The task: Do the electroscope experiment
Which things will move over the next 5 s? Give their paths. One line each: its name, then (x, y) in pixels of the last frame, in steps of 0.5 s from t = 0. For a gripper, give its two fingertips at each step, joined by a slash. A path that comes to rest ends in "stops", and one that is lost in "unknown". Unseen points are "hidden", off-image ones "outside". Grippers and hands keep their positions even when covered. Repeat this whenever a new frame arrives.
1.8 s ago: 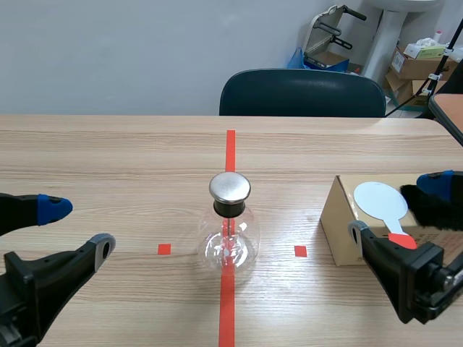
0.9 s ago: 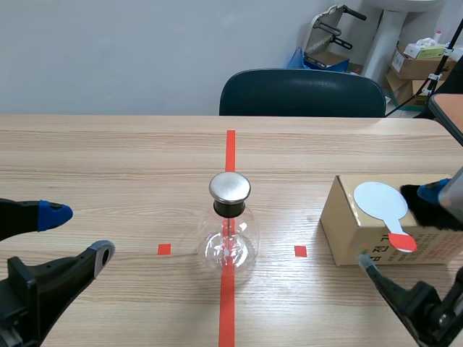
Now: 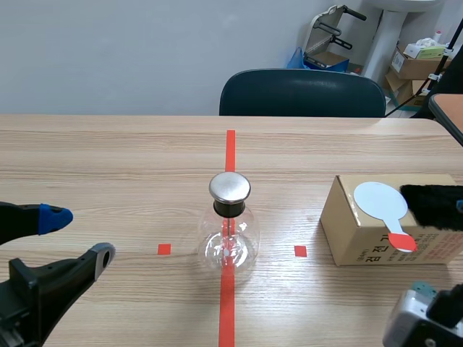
robot's left gripper: (76, 220)/(110, 246) (104, 233)/(130, 266) (126, 256)/(146, 305) (148, 273)/(165, 346) (148, 264)/(166, 336) (148, 273)/(165, 345) (148, 273)/(165, 346) (146, 273)/(164, 342) (145, 271)/(164, 340) (142, 266)/(163, 331) (141, 264)/(163, 327)
robot's right gripper: (416, 288)/(460, 215) (399, 279)/(439, 218) (382, 265)/(416, 208) (378, 263)/(410, 206) (388, 254)/(407, 218) (395, 241)/(400, 232) (397, 237)/(397, 236) stops

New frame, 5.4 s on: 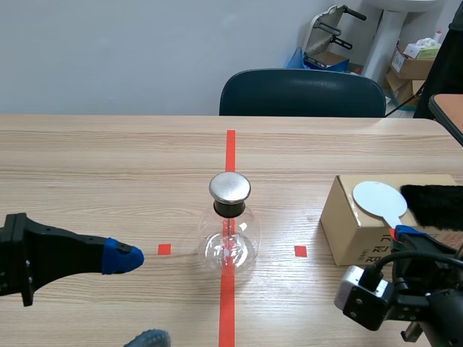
white paddle with red handle: (385, 207) (385, 207) (385, 207) (385, 207) (384, 204) (382, 195) (348, 162) (320, 164) (314, 167) (313, 172) (310, 175)
robot's left gripper: (141, 264)/(163, 327) (141, 264)/(163, 327) (141, 264)/(163, 327) (141, 264)/(163, 327) (141, 264)/(163, 327) (141, 264)/(163, 327) (135, 259)/(157, 312) (126, 240)/(139, 257) (145, 257)/(148, 260) (145, 256)/(148, 259) (153, 261)/(155, 264)
robot's right gripper: (397, 237)/(397, 236) (397, 237)/(397, 236) (397, 237)/(397, 236) (397, 237)/(397, 236) (397, 237)/(397, 236) (396, 225)/(396, 224) (359, 182)/(359, 181) (328, 191)/(328, 190) (330, 194)/(330, 193) (321, 206)/(321, 205) (321, 206)/(321, 205)

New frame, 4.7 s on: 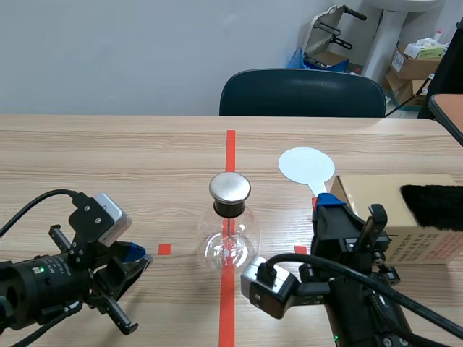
robot's left gripper: (146, 255)/(149, 258) (158, 263)/(161, 266) (158, 263)/(160, 265) (159, 263)/(159, 263) (169, 262)/(169, 262) (167, 265)/(167, 265) stops

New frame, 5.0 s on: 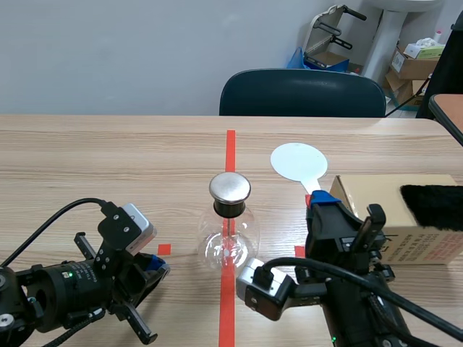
white paddle with red handle: (303, 171) (250, 176) (256, 174) (261, 173) (266, 171) (313, 166) (326, 164) (277, 171) (247, 179) (234, 184) (259, 176)
robot's left gripper: (166, 267)/(166, 267) (166, 267)/(166, 267) (166, 267)/(166, 267) (166, 267)/(166, 267) (166, 267)/(166, 267) (162, 263)/(162, 263) (160, 260)/(160, 260) stops
robot's right gripper: (316, 203)/(317, 202) (273, 207)/(273, 206) (254, 215)/(254, 214) (254, 215)/(254, 214) (282, 205)/(282, 204) (330, 198)/(331, 197) (338, 197)/(338, 196) (298, 202)/(298, 201) (258, 214)/(258, 213) (257, 215)/(258, 214) (275, 208)/(276, 207)

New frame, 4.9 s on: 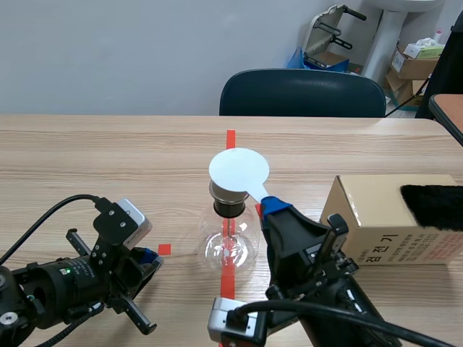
white paddle with red handle: (245, 179) (315, 165) (347, 164) (346, 164) (345, 164) (344, 164) (367, 188) (414, 199) (458, 208) (462, 222) (454, 226)
robot's left gripper: (160, 260)/(160, 260) (160, 260)/(160, 260) (158, 262)/(158, 262) (158, 262)/(158, 262) (158, 262)/(158, 262) (158, 262)/(158, 262) (158, 262)/(158, 262) (157, 262)/(157, 262) (148, 259)/(148, 259) (144, 250)/(144, 250) (134, 220)/(140, 223)
robot's right gripper: (266, 211)/(266, 210) (326, 198)/(327, 197) (355, 198)/(355, 197) (356, 198)/(356, 197) (355, 198)/(356, 197) (351, 198)/(352, 197) (373, 218)/(374, 217) (451, 208)/(452, 207) outside outside outside

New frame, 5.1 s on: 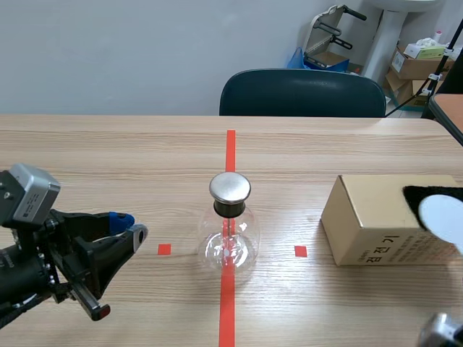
white paddle with red handle: (452, 226) hidden (462, 219) (462, 215) (438, 220) (462, 219) (462, 215) (460, 223) (434, 223) (462, 223) (440, 225)
robot's left gripper: (134, 222)/(141, 227) (91, 230)/(112, 257) (97, 260)/(106, 312) (115, 273)/(125, 335) (114, 263)/(126, 322) (114, 256)/(126, 314) (112, 244)/(124, 302) (111, 238)/(123, 296) stops
robot's right gripper: outside outside outside outside (458, 261)/(459, 260) outside outside outside (457, 264)/(457, 263) outside outside

